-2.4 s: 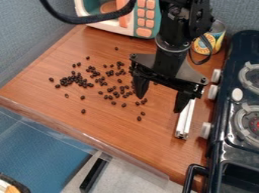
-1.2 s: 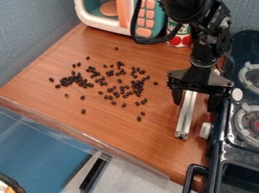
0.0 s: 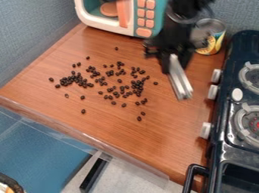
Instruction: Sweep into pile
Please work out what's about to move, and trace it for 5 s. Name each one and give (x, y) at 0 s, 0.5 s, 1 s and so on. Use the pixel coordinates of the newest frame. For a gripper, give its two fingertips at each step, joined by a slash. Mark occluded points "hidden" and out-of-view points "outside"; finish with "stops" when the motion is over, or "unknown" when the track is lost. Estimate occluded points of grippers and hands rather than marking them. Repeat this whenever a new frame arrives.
silver metal bar: (175, 68) (123, 77) (71, 87) (62, 102) (61, 106) (61, 107) (70, 102) (83, 96) (96, 87) (104, 78) (112, 69)
black beans: (108, 83) (108, 83) (108, 83) (108, 83) (108, 83) (108, 83) (108, 83) (109, 82) (110, 80) (112, 78) (114, 75)
black gripper: (166, 73)/(182, 70) (115, 85)/(130, 78) (64, 96)/(79, 86) (58, 111)/(70, 100) (57, 115)/(68, 103) (58, 115)/(67, 104) (66, 109)/(75, 98) (80, 102)/(86, 92) (93, 93)/(99, 83) (101, 84)/(106, 74) (109, 76)/(114, 66)

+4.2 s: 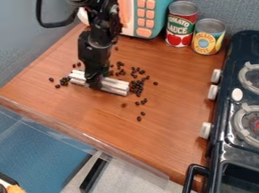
silver metal bar: (99, 83) (107, 74) (115, 66) (119, 57) (110, 47) (62, 58) (32, 75) (38, 85) (51, 87) (59, 81) (75, 75)
black beans: (111, 79) (113, 77) (114, 74) (116, 73) (116, 73) (116, 73) (116, 73) (116, 73) (116, 72) (116, 72) (118, 71)
black gripper: (97, 89)/(102, 79) (105, 81)/(109, 71) (112, 73)/(117, 62) (116, 64)/(121, 54) (105, 54)/(112, 44) (57, 65)/(67, 55) (26, 83)/(38, 73) (33, 92)/(45, 82) (47, 94)/(58, 84) (55, 87)/(65, 78) (71, 81)/(80, 71)

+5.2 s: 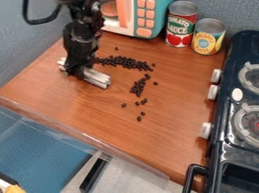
silver metal bar: (84, 73) (100, 69) (111, 66) (122, 63) (127, 85) (131, 112) (133, 128) (135, 113) (137, 92) (132, 76) (129, 64)
black beans: (119, 71) (120, 70) (121, 69) (122, 69) (123, 69) (123, 69) (123, 69) (123, 68) (123, 67) (122, 64) (122, 63)
black gripper: (80, 79)/(88, 69) (96, 75)/(103, 65) (107, 73)/(113, 63) (118, 71)/(123, 60) (123, 93)/(127, 81) (126, 120)/(129, 107) (128, 136)/(131, 123) (131, 121)/(134, 109) (134, 100)/(135, 89) (129, 84)/(130, 73) (127, 71)/(127, 61)

